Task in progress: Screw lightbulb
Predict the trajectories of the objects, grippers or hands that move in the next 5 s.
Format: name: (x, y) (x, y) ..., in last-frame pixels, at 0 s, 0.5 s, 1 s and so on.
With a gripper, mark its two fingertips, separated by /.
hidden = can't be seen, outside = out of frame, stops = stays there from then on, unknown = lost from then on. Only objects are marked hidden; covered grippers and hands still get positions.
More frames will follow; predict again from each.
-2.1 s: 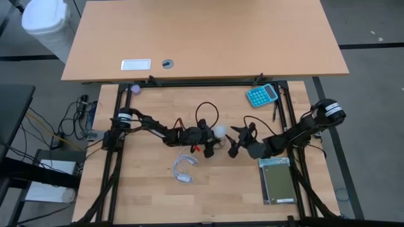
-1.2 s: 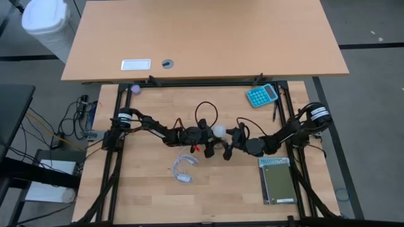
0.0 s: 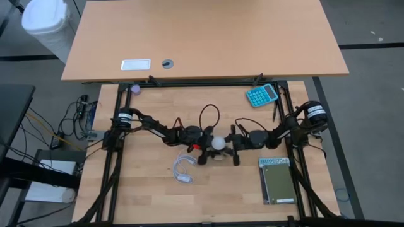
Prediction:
white light bulb: (218, 144) (219, 142) (219, 140) (222, 140) (227, 141) (232, 143) (234, 144) (242, 144) (248, 142) (248, 142) (244, 143)
round lamp socket base: (218, 152) (219, 152) (219, 152) (218, 149) (217, 143) (216, 137) stops
robot's left gripper: (223, 147)/(222, 154) (224, 148)/(222, 156) (223, 148)/(222, 156) (224, 146)/(222, 153) (224, 143)/(223, 150) (219, 131)/(221, 138) (219, 128)/(221, 135) (216, 125)/(220, 135) (214, 125)/(217, 135) (207, 124)/(211, 136) (191, 136)/(191, 147)
robot's right gripper: (216, 147)/(216, 141) (217, 149)/(215, 143) (217, 149)/(215, 141) (220, 147)/(219, 136) (227, 147)/(227, 136) (228, 134)/(232, 126) (226, 128)/(230, 120) (226, 128)/(230, 120) (227, 130)/(231, 122) (236, 136)/(238, 127) (240, 145)/(240, 135)

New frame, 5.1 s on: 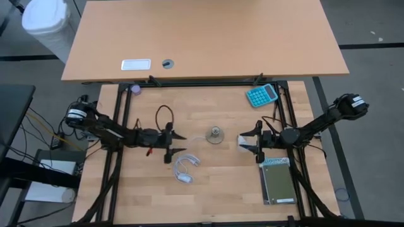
robot's left gripper: (188, 139)/(187, 149) (179, 134)/(180, 143) (177, 137)/(179, 144) (178, 147)/(177, 154) (178, 144)/(178, 152) (173, 137)/(172, 145) (163, 128)/(161, 137) (159, 128)/(157, 137) (158, 132)/(156, 140) stops
robot's right gripper: (240, 144)/(240, 135) (240, 144)/(240, 134) (241, 145)/(241, 135) (244, 144)/(244, 134) (246, 142)/(246, 133) (248, 136)/(249, 127) (251, 132)/(252, 123) stops

